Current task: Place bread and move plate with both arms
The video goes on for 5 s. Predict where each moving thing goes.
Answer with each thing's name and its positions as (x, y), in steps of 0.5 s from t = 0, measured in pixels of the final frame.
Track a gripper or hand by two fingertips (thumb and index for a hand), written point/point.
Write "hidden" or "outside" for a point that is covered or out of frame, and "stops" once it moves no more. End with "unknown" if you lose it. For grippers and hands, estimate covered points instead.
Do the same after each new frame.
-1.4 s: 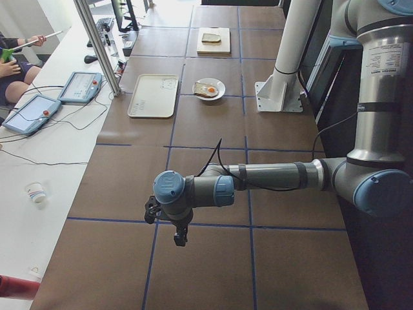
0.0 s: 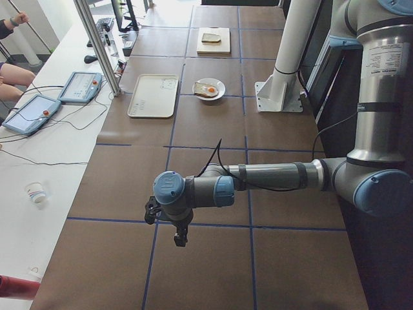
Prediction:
reacher stick with green handle: (31, 27) (36, 29) (40, 31) (44, 32) (46, 32) (46, 33) (46, 34) (46, 34) (46, 35) hidden hidden
hand on the right: (24, 14)/(28, 19) (34, 24)/(38, 28) (43, 33)/(47, 37) (51, 40)/(55, 43) (53, 36)/(58, 38) (53, 35)/(58, 37) (52, 37)/(56, 39) (51, 38)/(54, 41) (50, 41)/(53, 45) (49, 45)/(53, 49) (48, 50)/(52, 53)
robot's left gripper: (185, 241)/(189, 217) (185, 240)/(189, 216) (184, 239)/(188, 215) (184, 238)/(188, 214) (183, 236)/(187, 212) (182, 235)/(187, 211) stops
robot's right gripper: (206, 0)/outside outside (203, 1)/outside (203, 11)/(204, 7) (207, 23)/(209, 19) (210, 30)/(211, 25) (210, 34)/(211, 29) (210, 36)/(211, 31) stops

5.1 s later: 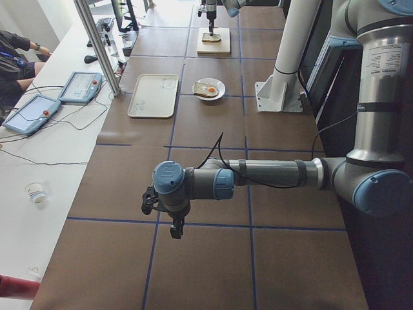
plain bread slice: (211, 38) (211, 38) (211, 38) (208, 37) (202, 35) (199, 40) (200, 61) (202, 73) (204, 80) (207, 86) (207, 87)
reacher stick with green handle: hidden hidden (19, 39) (23, 42) (30, 47) (34, 49) (29, 41) (29, 39) (32, 42) (35, 45) (33, 41)
hand on the right: (48, 51)/(52, 54) (43, 51)/(46, 54) (38, 50)/(40, 54) (35, 49)/(36, 54) (32, 48)/(34, 53) (30, 46)/(32, 50) (28, 39)/(31, 42) (28, 36)/(32, 40) (29, 37)/(32, 40) (30, 37)/(33, 40) (33, 38)/(38, 41)
robot's right gripper: (211, 36)/(211, 34) (211, 35)/(211, 34) (210, 35)/(211, 34) (210, 33)/(210, 33) (207, 30)/(207, 30) (196, 32)/(196, 31) (197, 52)/(197, 52) (206, 76)/(206, 75) (208, 81)/(208, 81) stops

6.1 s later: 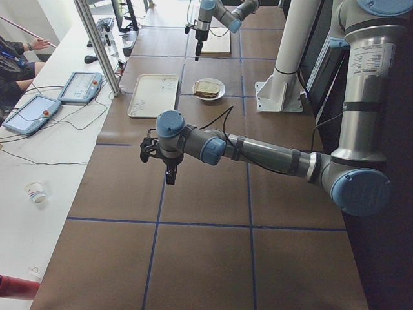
plain bread slice: (207, 87) hidden hidden hidden (207, 87) (207, 87) (207, 87) (207, 87) (207, 87) (201, 82) (192, 75)
white plate with egg toast: (209, 89) (209, 89) (209, 89) (209, 89) (209, 89) (209, 89) (209, 89) (209, 89) (209, 88) (203, 83) (195, 77)
reacher stick with green handle: (27, 31) (27, 31) (27, 31) (28, 31) (32, 30) (34, 35) (31, 38) (23, 39) (21, 35) stops
hand on the right: (43, 39)/(50, 42) (41, 38)/(47, 41) (39, 37)/(44, 40) (38, 35)/(42, 39) (39, 35)/(43, 39) (37, 36)/(40, 40) (35, 40)/(39, 44) (35, 48)/(39, 52) (36, 54)/(40, 59) stops
robot's left gripper: (172, 184)/(175, 164) (181, 148)/(180, 129) (191, 124)/(188, 107) (202, 110)/(200, 97) (209, 102)/(208, 94) (209, 103)/(208, 97) (211, 103)/(210, 97) (213, 101)/(212, 96) (214, 100)/(214, 97) (214, 96)/(214, 95) (211, 87)/(211, 86)
robot's right gripper: (196, 62)/(198, 56) (195, 46)/(195, 38) (195, 34)/(194, 26) (196, 29)/(195, 22) stops

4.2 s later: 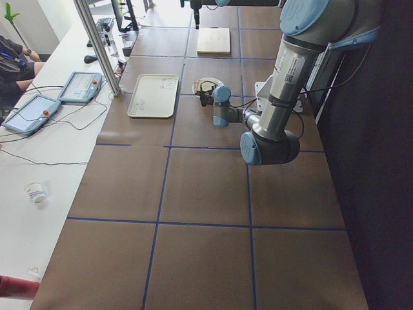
plain bread slice: (206, 87) (198, 80) (189, 73) (180, 69) (169, 76) (157, 84) (148, 90) stops
white plate with egg toast: (208, 88) (200, 81) (192, 75) (183, 72) (171, 80) (160, 88) (150, 94) stops
reacher stick with green handle: (21, 34) (21, 35) (21, 36) (22, 37) (24, 38) (26, 38) (31, 39) (47, 40) (45, 51) (38, 61) (27, 50)
hand on the right: (36, 56)/(40, 61) (36, 56)/(40, 61) (37, 56)/(40, 61) (37, 56)/(41, 61) (40, 55)/(45, 60) (43, 54)/(48, 58) (46, 53)/(51, 56) (49, 52)/(54, 54) (48, 52)/(53, 53) (44, 50)/(49, 52) (21, 34)/(24, 37)
robot's left gripper: (214, 99)/(214, 97) (214, 93)/(214, 92) (207, 83)/(207, 82) (189, 79)/(189, 78) (168, 89)/(167, 89) (162, 94)/(161, 93) (159, 100)/(157, 95) (158, 110)/(152, 95) (157, 129)/(153, 113) (160, 165)/(164, 148) (175, 208)/(182, 188)
robot's right gripper: (197, 29)/(196, 22) (196, 28)/(195, 21) (197, 25)/(195, 19) (196, 23)/(195, 16) (195, 22)/(194, 15) (195, 22)/(194, 15) (195, 21)/(194, 15) (194, 22)/(194, 15) (196, 18)/(195, 12) (201, 7)/(200, 1) (204, 4)/outside

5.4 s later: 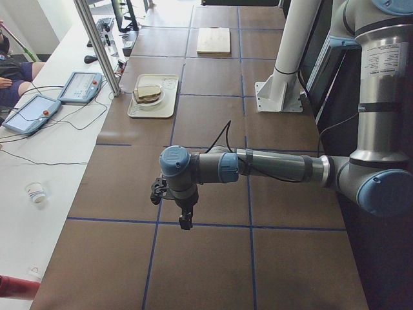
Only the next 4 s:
reacher stick with green handle: (18, 41) hidden hidden hidden hidden hidden (16, 35) (24, 22) (30, 12)
robot's left gripper: (190, 227)/(195, 204) (198, 236)/(201, 213) (199, 238)/(203, 214) (195, 237)/(199, 213) stops

